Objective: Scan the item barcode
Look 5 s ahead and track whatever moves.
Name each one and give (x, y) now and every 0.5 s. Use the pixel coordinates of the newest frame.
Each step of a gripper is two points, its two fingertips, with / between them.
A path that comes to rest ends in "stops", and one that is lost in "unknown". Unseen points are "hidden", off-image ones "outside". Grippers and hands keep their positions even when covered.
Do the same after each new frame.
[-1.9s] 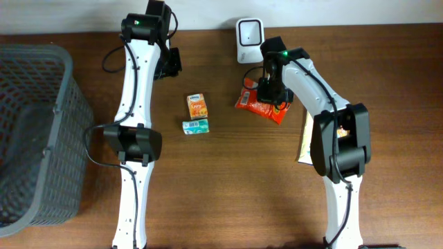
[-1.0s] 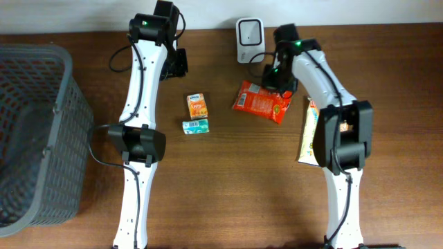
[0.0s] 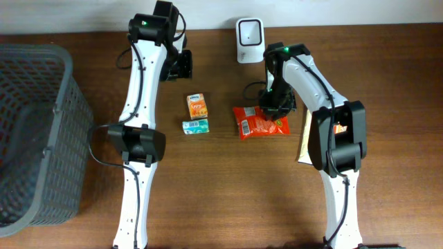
red snack bag: (261, 121) (257, 121) (251, 124) (258, 124) (284, 117) (254, 121) (254, 109) (251, 64) (248, 29) hidden hidden
robot's left gripper: (180, 80)/(194, 78) (198, 99)/(225, 96) (212, 116)/(222, 115) (225, 120)/(238, 120) (206, 105)/(222, 104) (199, 107)/(220, 106) (197, 107)/(219, 106) (198, 107)/(219, 105) (198, 106)/(220, 105) (198, 106)/(220, 105) (181, 65)/(211, 64)
robot's right gripper: (267, 120)/(272, 120) (272, 104)/(298, 107) (259, 112)/(270, 116) (259, 120)/(260, 121) (277, 109)/(286, 107) (245, 111)/(275, 119) (255, 116)/(256, 117) (253, 24)/(253, 24) (257, 32)/(257, 32) outside (437, 84)/outside

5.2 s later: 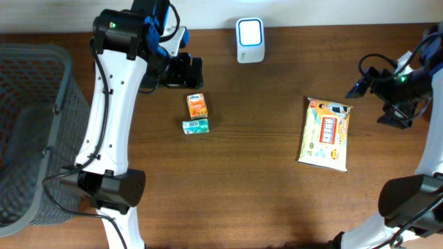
teal tissue pack: (196, 127) (196, 127) (196, 127) (196, 127) (196, 127) (196, 127) (196, 127) (196, 127) (196, 127) (215, 121) (240, 127)
robot's left gripper: (169, 84)/(203, 83) (169, 91)/(204, 90) (170, 84)/(205, 84) (170, 84)/(205, 84) (170, 84)/(205, 84) (174, 88)/(208, 88) (183, 116)/(200, 117) (170, 92)/(193, 105) (182, 108)/(196, 133) (199, 125)/(200, 127) (256, 127)/(258, 126)
robot's right gripper: (348, 97)/(377, 120) (336, 143)/(373, 158) (328, 149)/(362, 165) (324, 150)/(357, 166) (315, 129)/(345, 139) (306, 111)/(330, 122) (289, 117)/(313, 124) (290, 117)/(315, 125) (294, 117)/(320, 124) (294, 117)/(320, 124) (295, 116)/(322, 130)

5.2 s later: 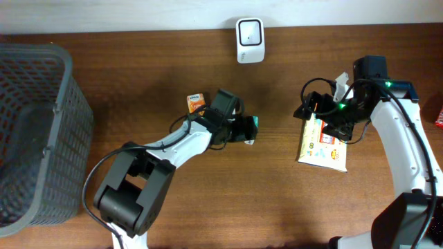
teal tissue pack: (251, 130) (232, 128) (232, 129) (234, 107) (247, 77) (254, 76) (281, 80) (280, 73) (279, 59) (273, 36) (261, 28)
robot's left gripper: (231, 135)/(255, 131) (146, 121)/(178, 113) (139, 128)/(171, 119) stops
robot's right gripper: (295, 115)/(321, 130) (241, 122)/(256, 129) (240, 132)/(240, 132) (239, 113)/(239, 113) (255, 78)/(255, 78) (255, 69)/(255, 69) (295, 68)/(295, 68) (300, 51)/(316, 52) (283, 70)/(285, 70) (257, 20)/(257, 19) (254, 29)/(254, 29)

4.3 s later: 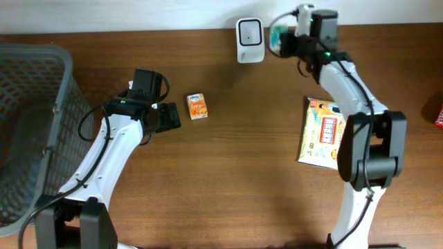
teal tissue pack: (278, 39) (266, 31) hidden hidden hidden (435, 160) stops
orange tissue pack: (197, 106) (197, 106) (197, 106) (197, 106) (197, 106) (197, 106) (207, 105) (226, 107) (236, 110) (239, 115) (241, 117)
robot's left gripper: (139, 129)/(171, 120) (139, 129)/(171, 120) (139, 128)/(171, 120) (139, 129)/(171, 120) (139, 128)/(171, 120) (175, 102)/(192, 96) (205, 93)/(220, 93) (224, 117)/(233, 117) (227, 106)/(227, 106) (237, 97)/(237, 97) (153, 118)/(184, 109)
robot's right gripper: (281, 35)/(281, 35) (264, 30)/(264, 29) (334, 24)/(334, 24) outside (407, 93)/(425, 123) (288, 82)/(315, 94) (288, 82)/(315, 94) (288, 82)/(315, 94) (288, 82)/(315, 94) (288, 82)/(315, 94) (267, 77)/(294, 90)

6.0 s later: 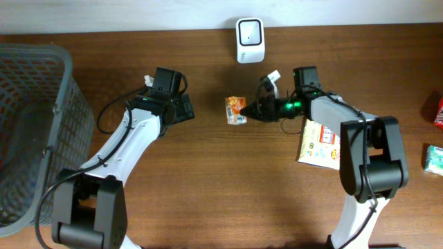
orange tissue pack: (236, 110) (238, 82) (241, 60) hidden hidden (421, 118) hidden (421, 118) (421, 118) hidden hidden
large yellow wipes packet: (325, 134) (325, 134) (325, 134) (325, 134) (325, 134) (325, 134) (325, 134) (298, 132) (267, 129) (264, 125) hidden
robot's left gripper: (153, 119)/(184, 110) (153, 119)/(184, 110) (153, 119)/(184, 110) (153, 119)/(184, 110) (153, 119)/(184, 110) (153, 119)/(184, 110) (153, 119)/(184, 110) (173, 139)/(203, 131) (200, 135)/(228, 130) (241, 137)/(241, 137) (154, 92)/(154, 92)
robot's right gripper: (242, 114)/(242, 114) (244, 84)/(244, 85) (247, 63)/(247, 63) (283, 23)/(284, 23) (274, 17)/(274, 17) (431, 106)/(432, 106) (345, 90)/(371, 105) (324, 128)/(328, 131) (283, 92)/(311, 102) (315, 89)/(343, 103) (315, 89)/(343, 103)

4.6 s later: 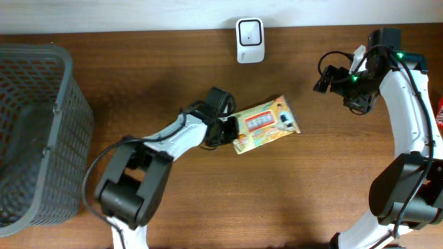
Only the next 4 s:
large yellow wipes packet: (264, 124) hidden (147, 106) (217, 133) (243, 127) (240, 117) stops
robot's left gripper: (237, 137)/(237, 137) (152, 99)/(152, 99) (157, 117)/(157, 117) (255, 123)/(276, 126) (248, 139)/(248, 139) (261, 120)/(261, 120) (215, 113)/(215, 113) (182, 103)/(211, 102) (197, 113)/(217, 108)

